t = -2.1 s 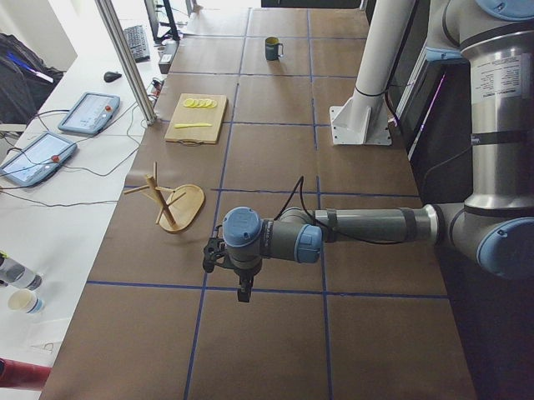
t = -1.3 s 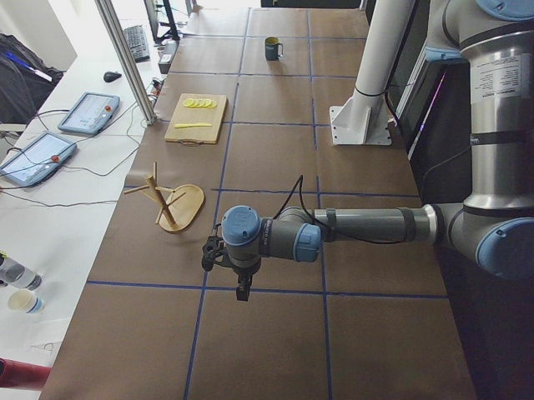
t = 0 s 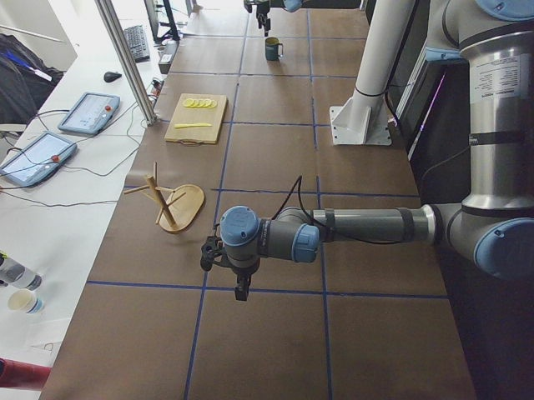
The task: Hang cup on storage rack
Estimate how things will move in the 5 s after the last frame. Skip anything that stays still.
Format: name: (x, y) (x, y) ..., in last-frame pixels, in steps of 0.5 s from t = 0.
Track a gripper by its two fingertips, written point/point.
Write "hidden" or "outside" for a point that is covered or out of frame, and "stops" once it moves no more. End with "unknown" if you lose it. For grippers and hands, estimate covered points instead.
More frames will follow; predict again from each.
dark teal mug: (273, 48) (273, 48) (273, 48) (272, 49) (270, 51) (267, 52) (264, 57) (263, 76) (266, 92) (270, 108) (271, 115)
robot's right gripper: (266, 36)/(261, 29) (269, 41)/(263, 34) (270, 45)/(265, 38) (269, 48)/(264, 42) (267, 47)/(266, 46) (267, 45)/(266, 44) (261, 53)/(261, 53) (262, 72)/(262, 72) (267, 94)/(267, 94) (269, 107)/(269, 107) (271, 109)/(271, 109)

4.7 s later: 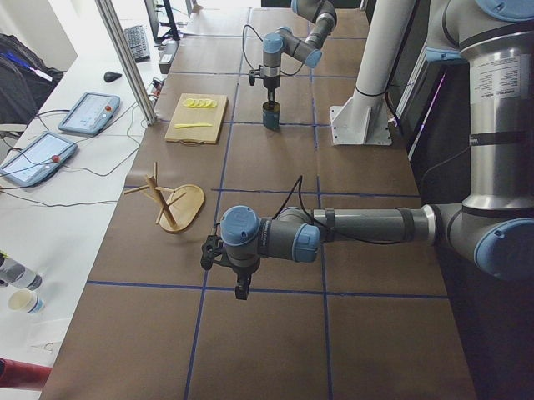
robot's left gripper: (245, 293)/(250, 264) (245, 293)/(251, 264) (245, 294)/(251, 264) (245, 292)/(250, 263) (241, 289)/(248, 260) (239, 288)/(246, 259) (232, 283)/(242, 255) (229, 280)/(240, 252) (217, 249)/(235, 227) (222, 194)/(242, 181) (237, 161)/(256, 152)
robot's right gripper: (270, 109)/(270, 108) (271, 111)/(271, 107) (267, 102)/(267, 92) (252, 75)/(253, 66) (243, 43)/(240, 35) (256, 20)/(251, 13) (277, 6)/outside (282, 5)/outside stops

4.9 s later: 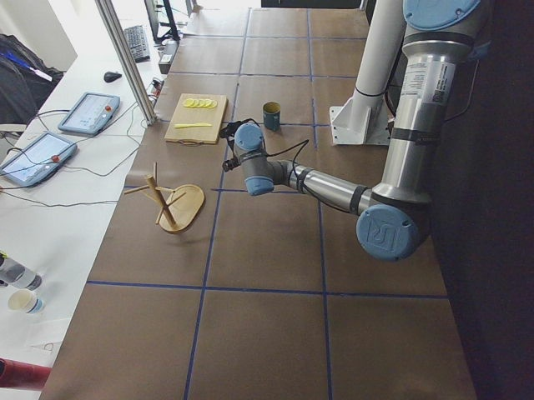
dark teal mug: (271, 116) (271, 116) (271, 116) (271, 116) (271, 116) (271, 116) (271, 115) (271, 115) (267, 109) (262, 100) (247, 98)
robot's left gripper: (232, 168)/(252, 158) (250, 142)/(268, 134) (268, 129)/(285, 123) (274, 130)/(290, 123) (274, 127)/(290, 121) (272, 127)/(288, 121) (270, 128)/(284, 123) (273, 128)/(280, 125) (275, 124)/(278, 122) (273, 111)/(276, 109) (258, 107)/(260, 103)

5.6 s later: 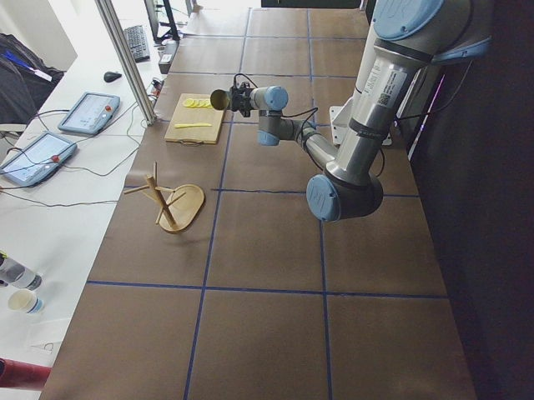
dark teal mug: (221, 100) (202, 102) (184, 105) (170, 114) (162, 130) (160, 143) (163, 152) (162, 157) (160, 162) (158, 168) (157, 170)
robot's left gripper: (238, 104)/(238, 99) (217, 101)/(215, 96) (199, 95)/(195, 91) (175, 104)/(170, 102) (169, 123)/(163, 121) (171, 134)/(166, 132) (174, 143)/(168, 141) (173, 148)/(168, 146) (174, 157)/(169, 156) (175, 162)/(169, 161) (181, 166)/(163, 162)

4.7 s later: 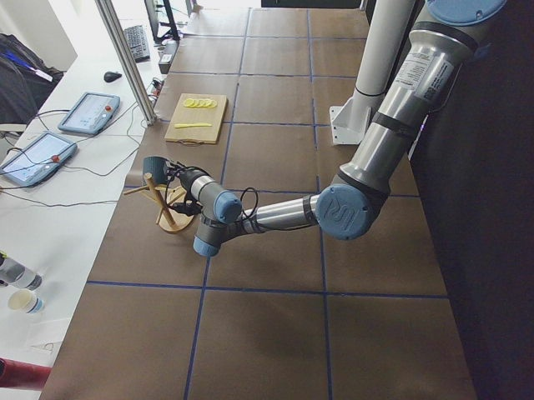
robot's left gripper: (176, 164)/(168, 162) (184, 166)/(161, 161) (188, 161)/(166, 152) (192, 166)/(176, 144) (184, 180)/(178, 154) (180, 208)/(184, 182) (162, 234)/(175, 209) (144, 262)/(164, 240) (162, 278)/(179, 253) (202, 281)/(210, 251) (214, 279)/(222, 249)

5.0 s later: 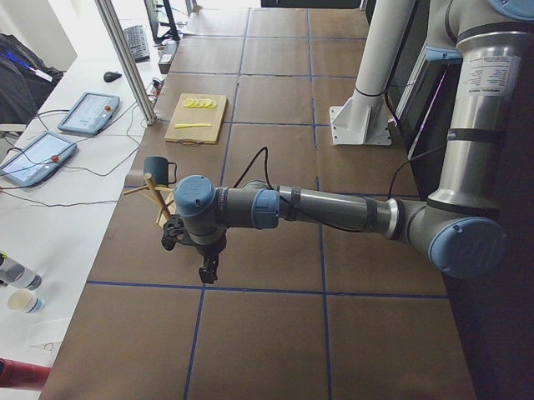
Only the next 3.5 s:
robot's left gripper: (214, 279)/(222, 249) (224, 288)/(231, 258) (229, 291)/(236, 261) stops

